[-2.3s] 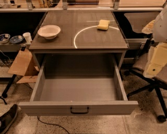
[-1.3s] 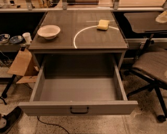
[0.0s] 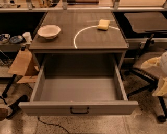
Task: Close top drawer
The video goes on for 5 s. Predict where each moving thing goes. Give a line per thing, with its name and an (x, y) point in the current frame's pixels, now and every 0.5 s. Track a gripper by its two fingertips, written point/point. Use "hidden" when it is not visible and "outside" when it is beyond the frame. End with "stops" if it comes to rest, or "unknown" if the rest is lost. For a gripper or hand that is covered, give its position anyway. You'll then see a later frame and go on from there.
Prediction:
grey top drawer: (79, 86) (79, 86) (79, 86) (79, 86) (79, 86) (79, 86) (79, 86) (79, 85) (79, 83) (79, 78) (79, 74)
robot gripper with yellow fingers: (142, 66)/(153, 95) (146, 76)/(152, 92) (150, 86)/(151, 90) (142, 97)/(144, 101) (135, 108)/(138, 113) (126, 118)/(129, 124) (117, 121)/(119, 126) (111, 115)/(113, 120) (108, 110)/(110, 115) (105, 99)/(109, 114) (101, 88)/(108, 114)

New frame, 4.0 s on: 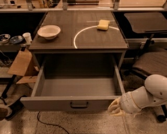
grey top drawer: (79, 83) (79, 78) (79, 74) (79, 71) stops
robot gripper with yellow fingers: (108, 110)/(110, 115) (105, 99)/(109, 114) (101, 88)/(108, 114) (98, 79)/(105, 112) (96, 76)/(102, 108) (97, 77)/(102, 105) (99, 83)/(102, 98) (100, 89)/(101, 93) (97, 90)/(98, 92) (94, 89)/(96, 91) (93, 88)/(95, 91)

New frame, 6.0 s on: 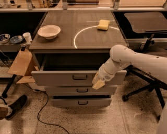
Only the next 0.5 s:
robot gripper with yellow fingers: (93, 83)/(93, 88) (93, 74)/(93, 91)

